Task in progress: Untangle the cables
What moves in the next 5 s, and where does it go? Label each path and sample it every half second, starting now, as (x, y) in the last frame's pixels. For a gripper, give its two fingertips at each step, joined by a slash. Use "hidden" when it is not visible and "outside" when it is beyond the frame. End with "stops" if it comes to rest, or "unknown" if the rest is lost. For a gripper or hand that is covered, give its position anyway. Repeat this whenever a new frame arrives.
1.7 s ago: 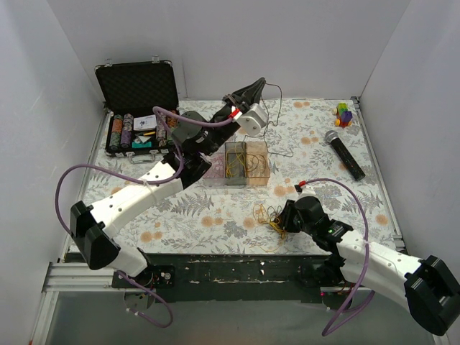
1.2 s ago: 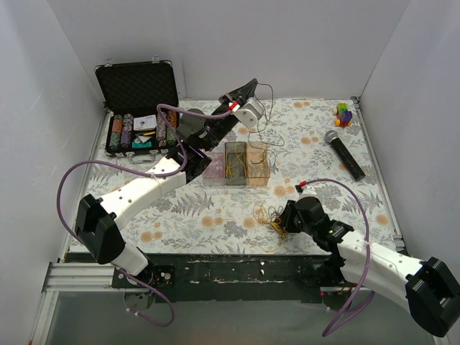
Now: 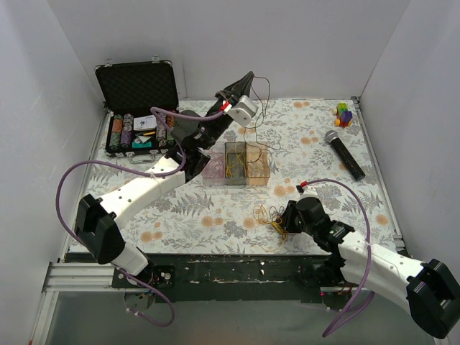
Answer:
brown cable: (261, 132) (260, 137) (262, 146) (269, 147) (270, 148) (275, 148) (268, 152) (257, 158) (260, 161) (264, 162) (259, 165)
robot's left gripper: (252, 72)/(254, 74) (252, 79)/(254, 80) (258, 95)/(259, 96) (269, 105)/(270, 106) (273, 106)/(274, 108) (284, 102)/(285, 104) (274, 123)/(275, 125) (247, 127)/(248, 128) (263, 138)/(264, 139) (274, 141)/(275, 143) (255, 149)/(256, 150)

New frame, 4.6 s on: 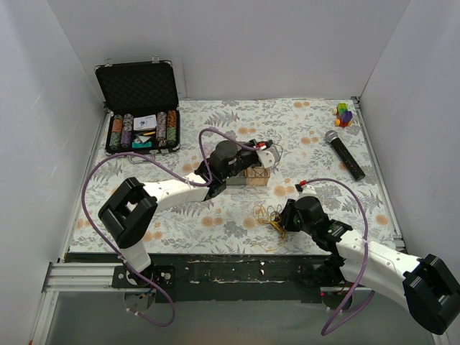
robot's left gripper: (271, 141)/(272, 142) (251, 149)/(251, 150) (256, 151)/(257, 153) (253, 154)/(253, 155) (257, 149)/(259, 161) (254, 147)/(257, 162) (273, 124)/(279, 138) (271, 145)/(273, 154) (270, 144)/(271, 152) (270, 143)/(270, 144) (270, 140)/(271, 144)

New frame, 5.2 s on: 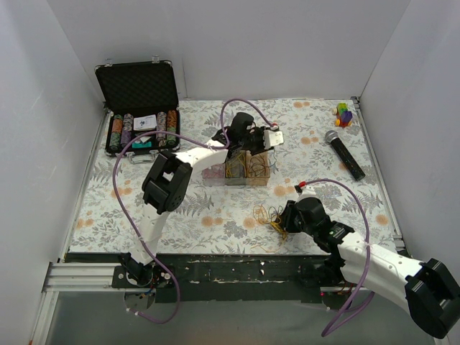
robot's left gripper: (270, 141)/(271, 148) (272, 124)/(275, 139) (267, 130)/(269, 143) (267, 136)/(269, 145) (268, 138)/(268, 142) (263, 149)/(263, 150) (258, 144)/(258, 146) (254, 148)/(254, 149) (258, 152)/(257, 155) (257, 146)/(255, 164) (254, 137)/(252, 159)

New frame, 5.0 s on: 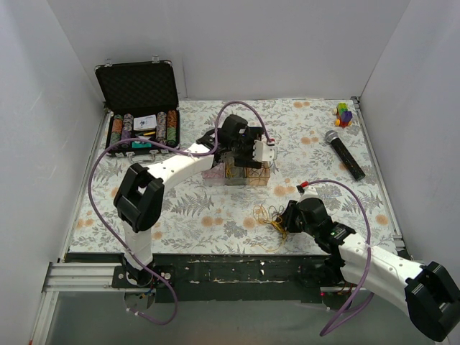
robot's left gripper: (254, 137)/(253, 159) (276, 158)/(278, 178) (274, 160)/(277, 169) (275, 160)/(276, 164) (273, 157)/(277, 167) (274, 163)/(275, 165) (270, 160)/(270, 161) (261, 155)/(262, 157) (257, 168)/(258, 169) (263, 171)/(265, 175) (261, 165)/(266, 180)

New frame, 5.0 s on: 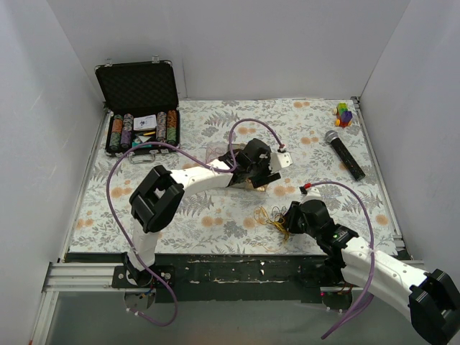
yellow cable: (267, 218) (267, 218) (267, 218) (267, 218) (267, 218) (269, 162) (271, 103) (241, 156) (240, 163) (239, 165) (237, 167)
robot's left gripper: (260, 164)/(266, 180) (257, 155)/(264, 174) (256, 191)/(255, 213) (265, 200)/(259, 219) (266, 212)/(265, 214) (263, 178)/(263, 180) (256, 112)/(257, 115) (242, 140)/(243, 142) (240, 159)/(241, 161) (232, 168)/(233, 169) (229, 173)/(233, 175)

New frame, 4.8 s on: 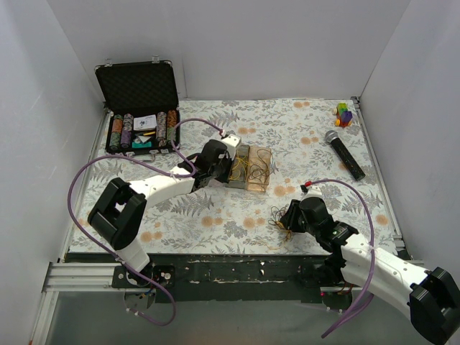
robot's left gripper: (230, 173)/(232, 173) (225, 170)/(240, 176) (241, 158)/(251, 169) (245, 157)/(245, 172) (246, 162)/(245, 169) (243, 165)/(242, 170) (243, 164)/(243, 166) (239, 162)/(239, 163) (244, 164)/(244, 166) (243, 169)/(243, 170) (241, 168)/(241, 169)
robot's right gripper: (281, 219)/(286, 219) (281, 219)/(286, 219) (281, 218)/(286, 219) (280, 218)/(286, 219) (281, 219)/(286, 219) (281, 219)/(286, 219) (282, 219)/(286, 219) (281, 219)/(286, 219) (278, 217)/(286, 217) (266, 187)/(276, 184) (256, 176)/(263, 173)

